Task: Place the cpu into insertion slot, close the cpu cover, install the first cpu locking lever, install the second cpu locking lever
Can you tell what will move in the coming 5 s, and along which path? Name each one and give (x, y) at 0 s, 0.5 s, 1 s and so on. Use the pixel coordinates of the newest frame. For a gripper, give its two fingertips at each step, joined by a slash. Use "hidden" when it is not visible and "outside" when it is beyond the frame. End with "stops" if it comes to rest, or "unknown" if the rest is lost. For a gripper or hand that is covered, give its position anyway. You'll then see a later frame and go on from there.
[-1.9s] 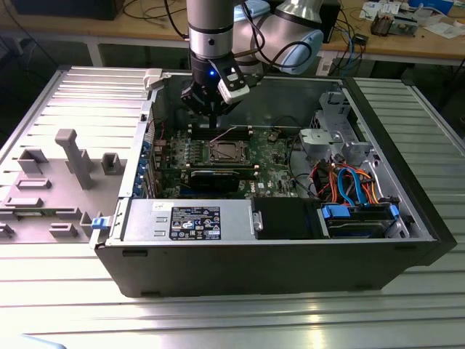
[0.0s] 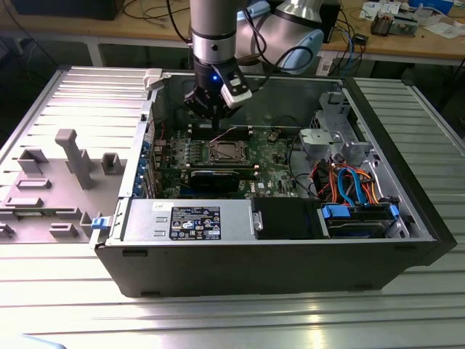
gripper: (216, 130)/(215, 130) (218, 130)/(217, 130) (219, 131)/(219, 131) (220, 131)/(220, 131) (222, 132)/(221, 132) (222, 132)/(221, 132) (222, 132)/(221, 132) (222, 132)/(222, 132) (224, 132)/(223, 132) (226, 132)/(226, 132) (229, 133)/(229, 133)

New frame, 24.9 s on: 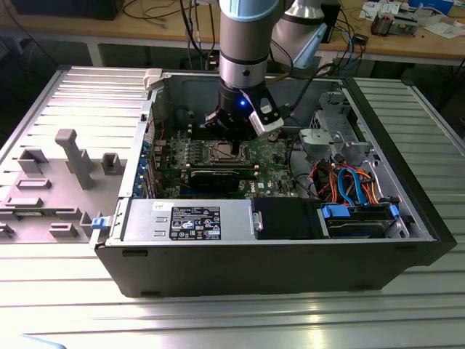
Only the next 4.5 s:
gripper: (234, 151)/(234, 151) (232, 153)/(231, 153) (228, 154)/(227, 154) (227, 155)/(227, 155) (227, 155)/(227, 155) (227, 155)/(226, 155) (225, 155)/(224, 155) (223, 156)/(222, 156) stops

